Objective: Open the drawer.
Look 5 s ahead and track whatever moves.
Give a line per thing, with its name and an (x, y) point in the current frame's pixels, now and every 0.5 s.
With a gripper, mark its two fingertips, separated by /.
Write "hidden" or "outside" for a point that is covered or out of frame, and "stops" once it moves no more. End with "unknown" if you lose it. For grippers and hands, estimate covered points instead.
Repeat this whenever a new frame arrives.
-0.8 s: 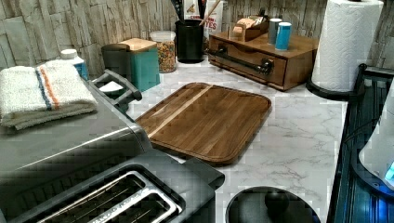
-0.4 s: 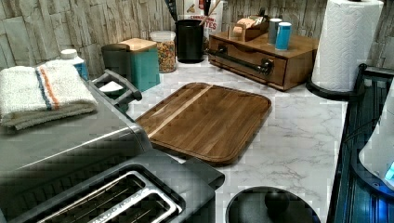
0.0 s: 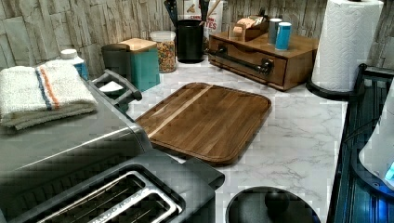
black robot gripper: (176, 26)/(204, 22) (188, 25)/(214, 20) (200, 23)/(223, 18) (212, 35)/(234, 29) (219, 60)/(238, 52) (222, 67)/(240, 59) (219, 63)/(238, 55) (217, 63)/(236, 56) (218, 66)/(238, 60) (218, 73)/(238, 66) (217, 75)/(237, 69)

